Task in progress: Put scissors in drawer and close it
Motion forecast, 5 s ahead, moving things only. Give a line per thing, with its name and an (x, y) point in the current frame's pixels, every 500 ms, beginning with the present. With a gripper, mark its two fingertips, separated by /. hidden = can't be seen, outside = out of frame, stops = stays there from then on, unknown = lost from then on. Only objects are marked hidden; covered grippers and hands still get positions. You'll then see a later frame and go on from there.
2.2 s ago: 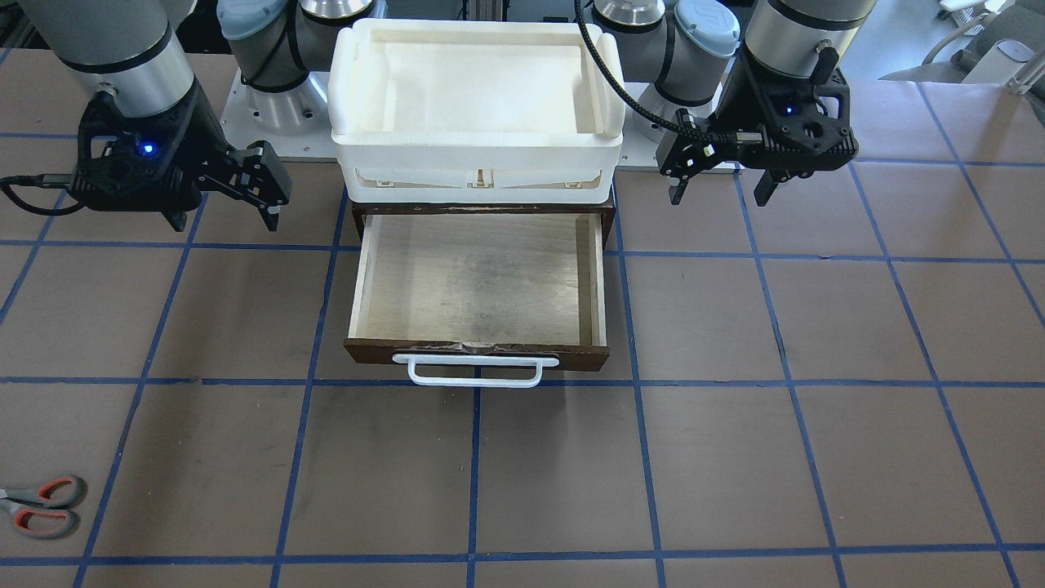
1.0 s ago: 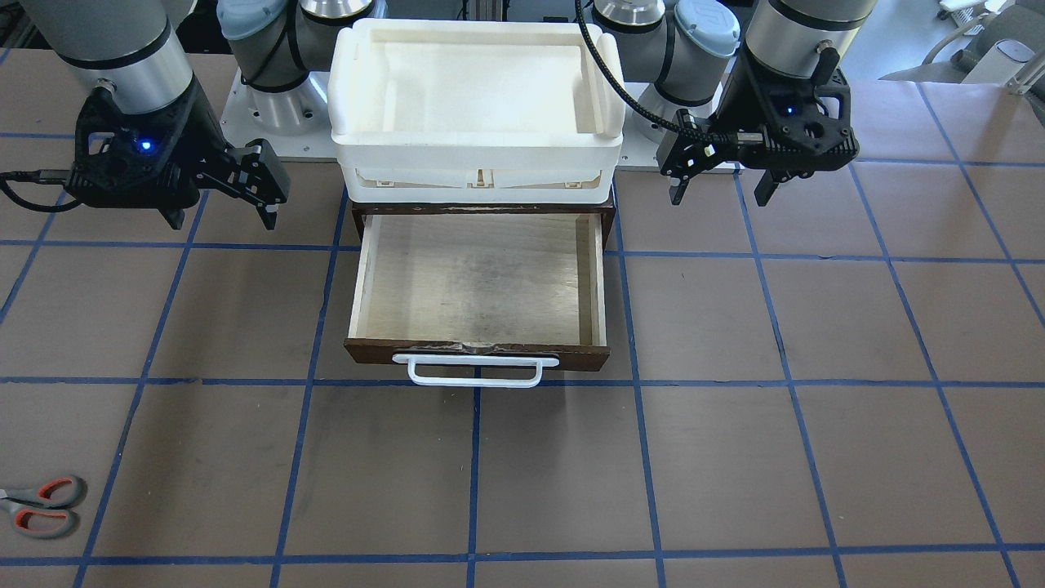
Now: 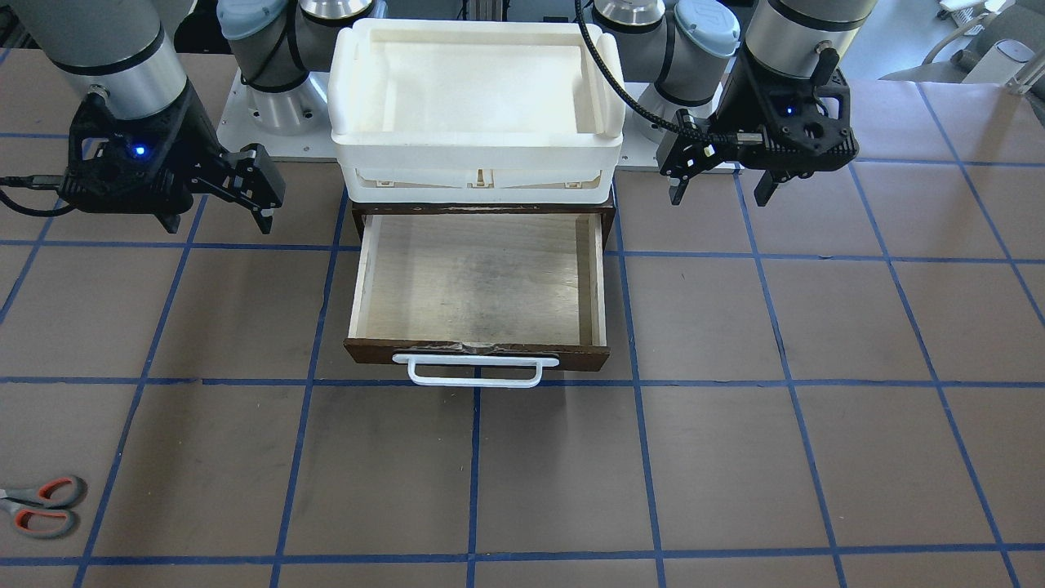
left gripper: (171, 232)/(266, 232) (102, 260)/(188, 256) (33, 287)/(109, 279) outside outside outside outside outside outside (0, 500)/(20, 464) (0, 501)/(25, 462)

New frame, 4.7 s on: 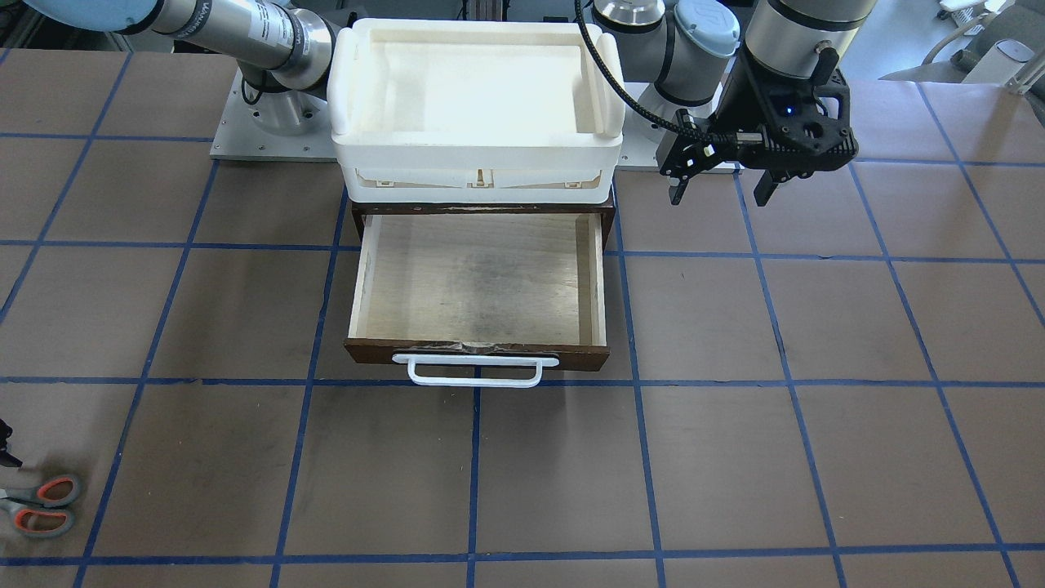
scissors with orange-grey handles: (20, 501) (20, 501) (20, 500) (29, 482) (37, 464) (51, 445) (152, 389) (252, 338) (339, 314) (426, 291) (466, 284)
left gripper: (0, 500)/(20, 464) (0, 502)/(27, 461) (0, 504)/(34, 458) (7, 490)/(35, 451) (13, 476)/(35, 444) (24, 459)/(41, 435) (106, 408)/(130, 384) (190, 360)/(220, 337) (289, 337)/(313, 313) (389, 315)/(406, 289) (436, 309)/(448, 282)

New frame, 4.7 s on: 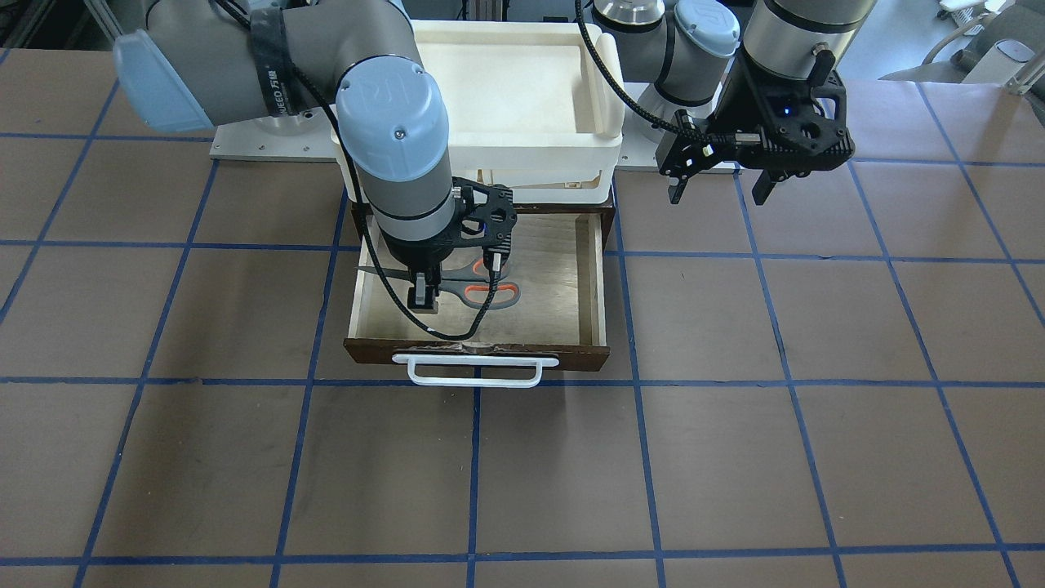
scissors with orange-grey handles: (456, 283) (471, 284) (485, 286) (486, 294) (487, 302) stops
left gripper: (423, 307)/(438, 281) (442, 310)/(454, 283) (455, 313)/(465, 285) (386, 331)/(421, 291) (316, 348)/(376, 297) (255, 347)/(334, 297) (211, 309)/(299, 286) (187, 274)/(280, 270) (194, 246)/(287, 246) (200, 217)/(293, 222) (202, 214)/(295, 218)
right gripper: (674, 203)/(759, 204) (674, 203)/(759, 204) (674, 202)/(759, 204) (674, 202)/(759, 203) (674, 201)/(759, 202) (675, 201)/(760, 201) (677, 203)/(762, 202) (675, 217)/(761, 215) (670, 249)/(758, 246) (665, 280)/(755, 277) (612, 341)/(703, 340)

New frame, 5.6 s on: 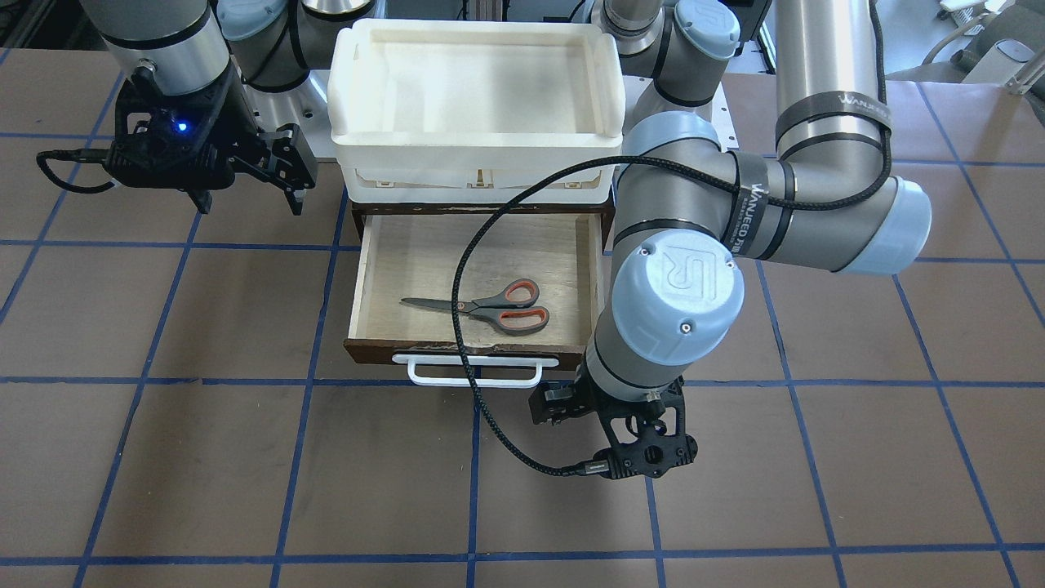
scissors with orange-grey handles: (488, 307) (488, 307) (488, 307) (488, 307) (488, 307) (490, 294) (491, 278) (490, 257) (488, 235) hidden hidden
wooden drawer with white handle: (478, 294) (478, 294) (478, 294) (478, 294) (478, 294) (481, 283) (483, 270) (482, 252) (482, 235) (482, 220) (482, 212)
right gripper: (540, 420)/(633, 421) (507, 423)/(600, 424) (494, 419)/(586, 419) (492, 410)/(583, 410) (490, 401)/(580, 401) (494, 381)/(582, 381) (498, 359)/(584, 359) (495, 333)/(580, 333) (491, 306)/(574, 306) (484, 286)/(566, 286) (486, 272)/(566, 272)

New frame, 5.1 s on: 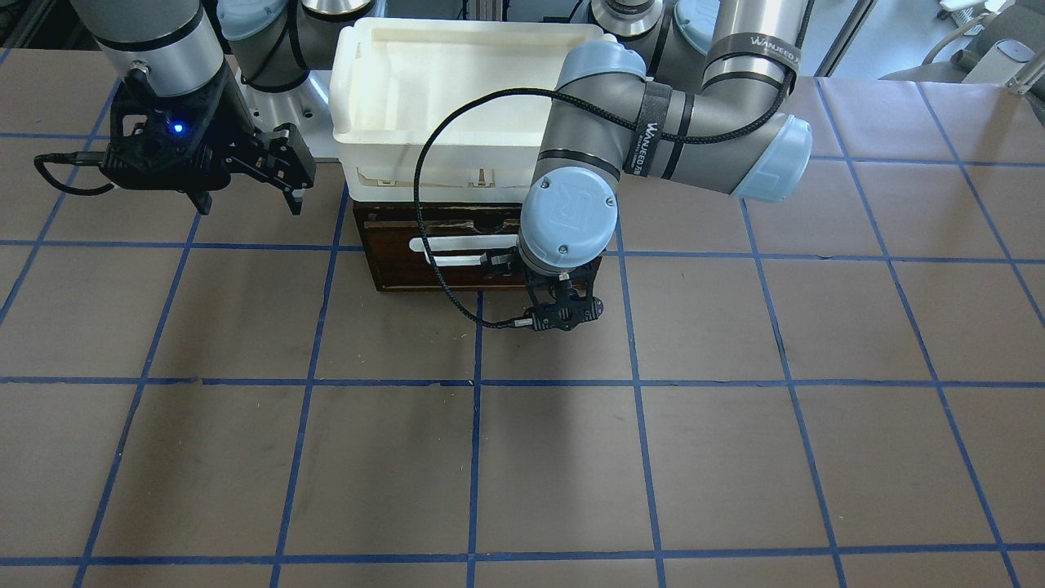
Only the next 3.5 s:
right gripper: (487, 269)/(567, 269) (485, 265)/(567, 265) (487, 266)/(570, 266) (490, 267)/(573, 267) (513, 257)/(597, 257) (562, 232)/(647, 232) (612, 207)/(698, 207) (635, 219)/(723, 217)

